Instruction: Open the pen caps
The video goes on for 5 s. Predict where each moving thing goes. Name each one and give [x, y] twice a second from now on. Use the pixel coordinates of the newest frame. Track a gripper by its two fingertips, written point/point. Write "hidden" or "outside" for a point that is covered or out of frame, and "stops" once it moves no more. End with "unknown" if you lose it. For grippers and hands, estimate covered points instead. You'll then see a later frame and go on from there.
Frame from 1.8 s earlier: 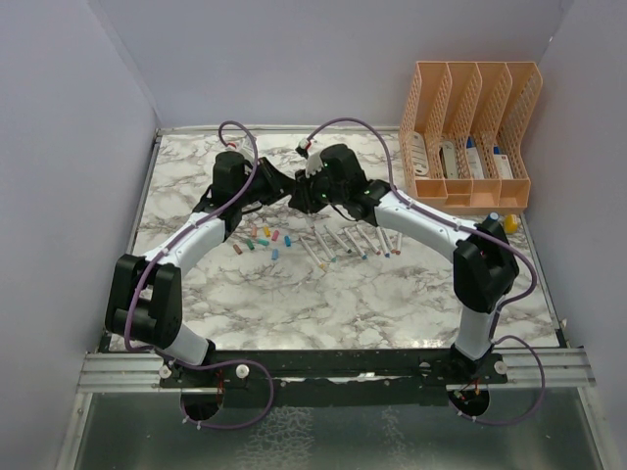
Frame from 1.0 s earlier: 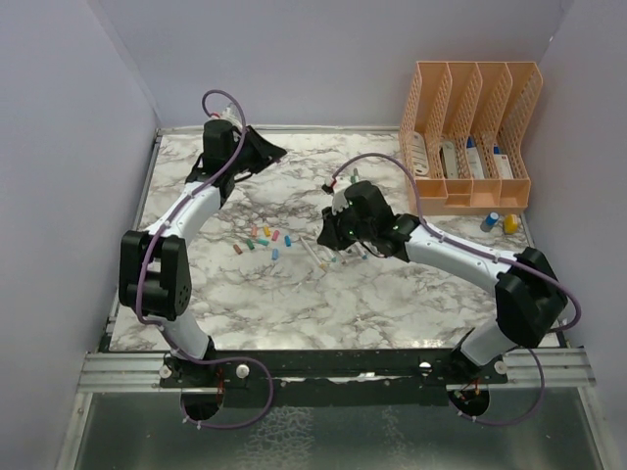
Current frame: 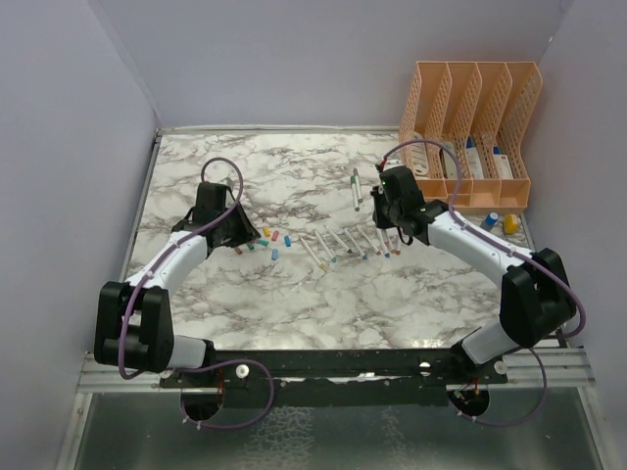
white pen with pink tip: [379, 228] [375, 225] [392, 227] [406, 239] [409, 247] stops
robot's left gripper: [256, 236]/[259, 235] [256, 250]/[259, 249] [256, 260]/[259, 259] [251, 264]/[264, 260] [250, 249]/[263, 244] [249, 245]/[264, 239] [249, 226]/[275, 215] stops
robot's right gripper: [376, 216]/[380, 216] [370, 216]/[373, 215] [380, 214]/[384, 214] [408, 230]/[411, 231] [412, 239]/[419, 241] [409, 232]/[427, 236] [365, 198]/[383, 197] [347, 182]/[361, 180] [341, 189]/[354, 187] stops

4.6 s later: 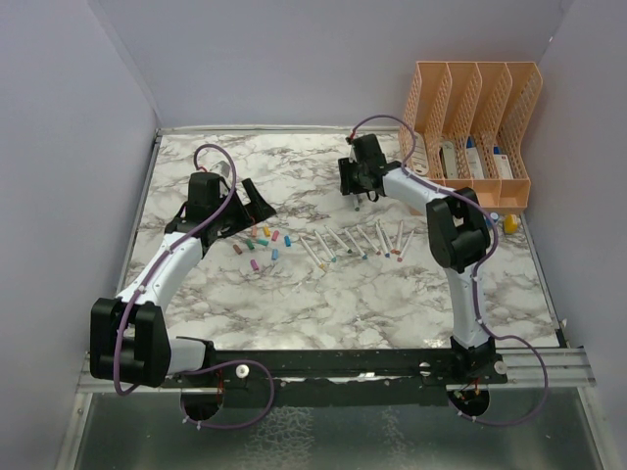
green pen cap: hidden hidden hidden hidden [326, 193] [306, 193] [297, 199] hidden hidden hidden hidden
white pen with green tip: [355, 195] [351, 196] [346, 198] [344, 205] [336, 209] [319, 209] [311, 215] [311, 214] [312, 213] [313, 212] [320, 209]
robot's left gripper: [249, 223]/[275, 211] [248, 223]/[274, 211] [249, 222]/[274, 209] [254, 219]/[277, 206] [282, 205]/[303, 192] [294, 199]/[312, 186] [301, 192]/[310, 186] [305, 189]/[307, 188] [306, 188]/[308, 187] [311, 185]/[313, 183] [311, 182]/[313, 181]
robot's right gripper: [342, 190]/[355, 188] [342, 194]/[355, 192] [336, 197]/[348, 194] [340, 200]/[342, 199] [334, 202]/[335, 201] [312, 208]/[313, 208] [305, 210]/[306, 209] [304, 208]/[305, 207] [297, 212]/[311, 204] [299, 208]/[305, 204] [303, 205]/[306, 204]

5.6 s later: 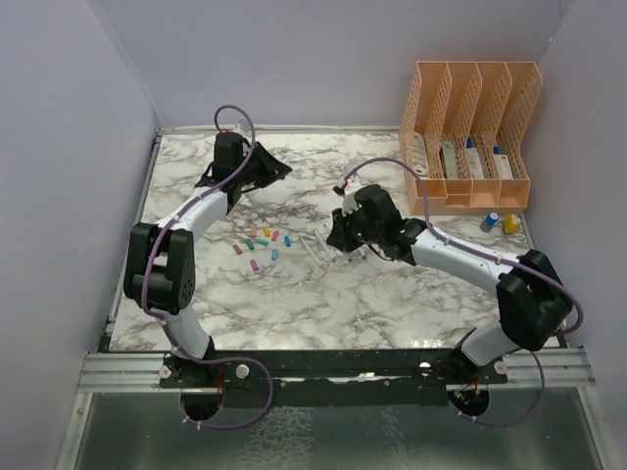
robot's left gripper: [289, 171]/[291, 170] [272, 211]/[275, 210] [265, 242]/[268, 241] [263, 250]/[268, 248] [258, 248]/[267, 244] [256, 240]/[265, 236] [250, 237]/[271, 228] [254, 220]/[278, 209] [254, 218]/[278, 207] stops
robot's right gripper: [329, 240]/[332, 238] [333, 231]/[336, 229] [331, 224]/[334, 223] [331, 230]/[334, 229] [329, 234]/[332, 233] [327, 238]/[335, 234] [327, 202]/[346, 195] [349, 179]/[369, 175] [351, 183]/[368, 179] [352, 185]/[360, 184] [352, 188]/[354, 188]

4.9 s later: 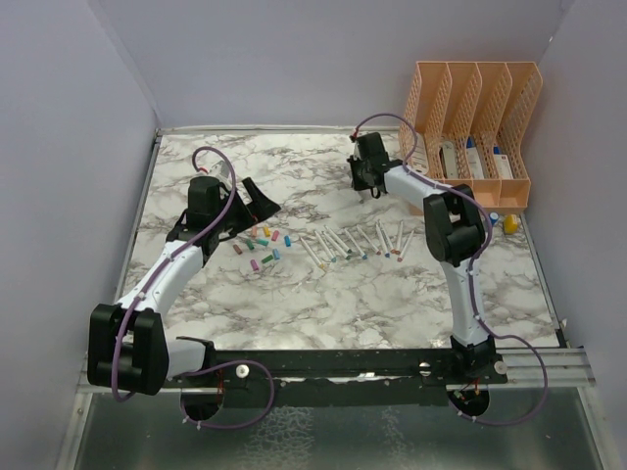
grey pen cap: hidden [326, 187] [295, 191] [291, 196] [291, 197] hidden hidden hidden hidden hidden hidden
white pen with grey tip: [359, 187] [336, 201] [310, 205] [305, 210] [304, 211] [304, 211] [304, 211] [304, 211] [307, 212] [315, 217] [335, 224]
robot's left gripper: [255, 218]/[278, 206] [266, 215]/[285, 199] [277, 196]/[295, 181] [287, 194]/[300, 181] [294, 189]/[300, 184] [296, 186]/[298, 184] [297, 187]/[299, 185] [299, 186]/[301, 184] [303, 188]/[305, 186] [307, 189]/[309, 188] [284, 180]/[286, 178]
robot's right gripper: [353, 186]/[354, 186] [329, 196]/[330, 196] [304, 201]/[305, 200] [296, 204]/[297, 203] [294, 206]/[295, 205] [295, 204]/[296, 204] [291, 209]/[301, 201] [289, 210]/[301, 201] [293, 206]/[295, 205] [301, 210]/[302, 209] [327, 234]/[329, 233]

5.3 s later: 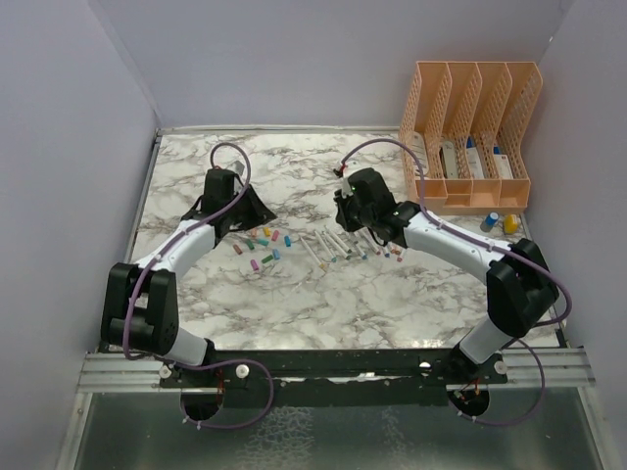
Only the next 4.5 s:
green pen cap: [266, 259] [266, 259] [272, 269] [280, 283] [282, 288] stops
white pen with grey tip: [349, 228] [353, 226] [356, 225] [358, 231] [364, 234] [364, 235] [363, 239] stops
robot's left gripper: [272, 217]/[274, 216] [263, 243]/[266, 242] [258, 247]/[264, 244] [246, 226]/[267, 217] [246, 223]/[267, 214] [246, 223]/[267, 214] [246, 223]/[267, 214] [241, 215]/[268, 203] [220, 205]/[250, 192] [193, 228]/[226, 216]
robot's right gripper: [339, 218]/[342, 217] [345, 214]/[348, 213] [347, 213]/[350, 212] [350, 222]/[352, 221] [356, 224]/[358, 223] [355, 227]/[357, 225] [354, 231]/[359, 228] [350, 218]/[366, 210] [379, 188]/[415, 188] [416, 208]/[452, 216]

